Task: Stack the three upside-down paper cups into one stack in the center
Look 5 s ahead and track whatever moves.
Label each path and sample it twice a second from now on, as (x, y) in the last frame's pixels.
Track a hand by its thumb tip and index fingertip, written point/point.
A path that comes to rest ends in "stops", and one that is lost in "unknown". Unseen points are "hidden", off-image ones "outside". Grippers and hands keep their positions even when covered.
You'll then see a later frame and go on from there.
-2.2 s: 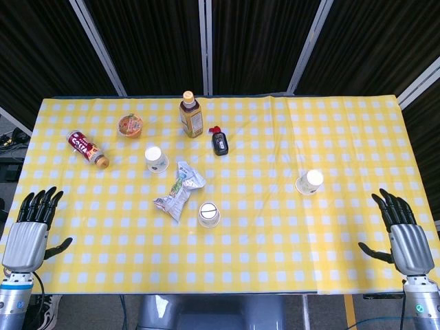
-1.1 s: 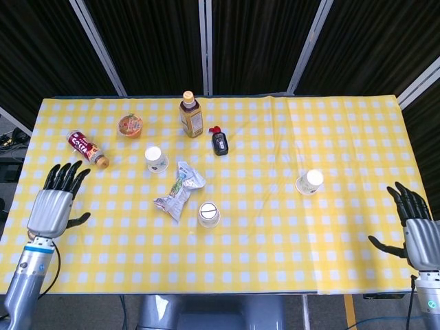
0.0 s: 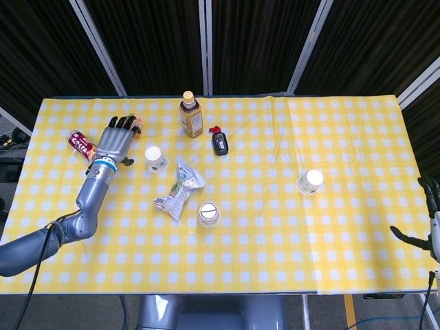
white paper cup: (157, 159) (157, 159) (157, 159) (162, 156) (187, 171) (194, 201) (201, 207) (207, 211) stops
left robot hand: (133, 161)/(140, 132) (144, 161)/(151, 137) (149, 163)/(155, 144) (153, 160)/(160, 141) (173, 175)/(184, 154) (182, 203)/(195, 185) (190, 208)/(202, 191) (195, 214)/(213, 187) (181, 212)/(200, 173) (128, 213)/(134, 168) (95, 216)/(91, 169)
right robot hand: (390, 227)/(419, 179) (393, 226)/(421, 178) (393, 226)/(421, 179) (392, 227)/(421, 179) (390, 228)/(419, 179) (393, 227)/(423, 180) (395, 228)/(427, 180) (395, 228)/(427, 181) (393, 229)/(422, 181) (377, 220)/(393, 179) (336, 201)/(339, 167)

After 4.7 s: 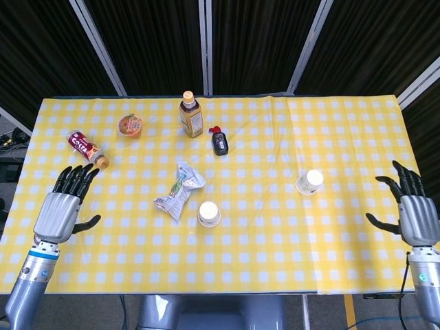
white paper cup: (309, 182) (309, 182) (309, 182) (309, 182) (303, 180) (262, 184) (215, 198) (209, 202) (212, 210) (210, 212) (209, 212)
left robot hand: (100, 217)/(98, 170) (92, 215)/(86, 168) (93, 216)/(87, 168) (94, 217)/(89, 168) (93, 216)/(88, 168) (92, 215)/(85, 167) (88, 214)/(80, 165) stops
right robot hand: (366, 214)/(376, 178) (316, 192)/(314, 159) (307, 191)/(305, 162) (312, 190)/(310, 164) (308, 187)/(306, 167) (270, 192)/(264, 171) (224, 206)/(215, 185) (218, 209)/(208, 188) (222, 215)/(212, 195) (220, 219)/(207, 194) (229, 217)/(216, 185)

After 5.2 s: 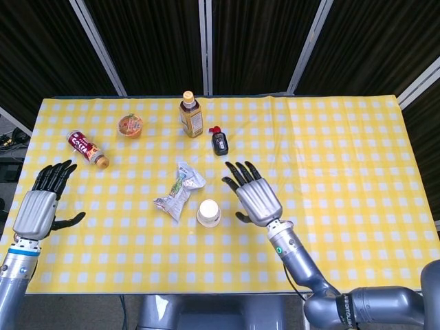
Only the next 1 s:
left robot hand: (85, 213)/(76, 165) (83, 223)/(76, 175) (74, 235)/(66, 188)
right robot hand: (236, 214)/(223, 179) (315, 214)/(319, 171) (350, 235)/(360, 191)

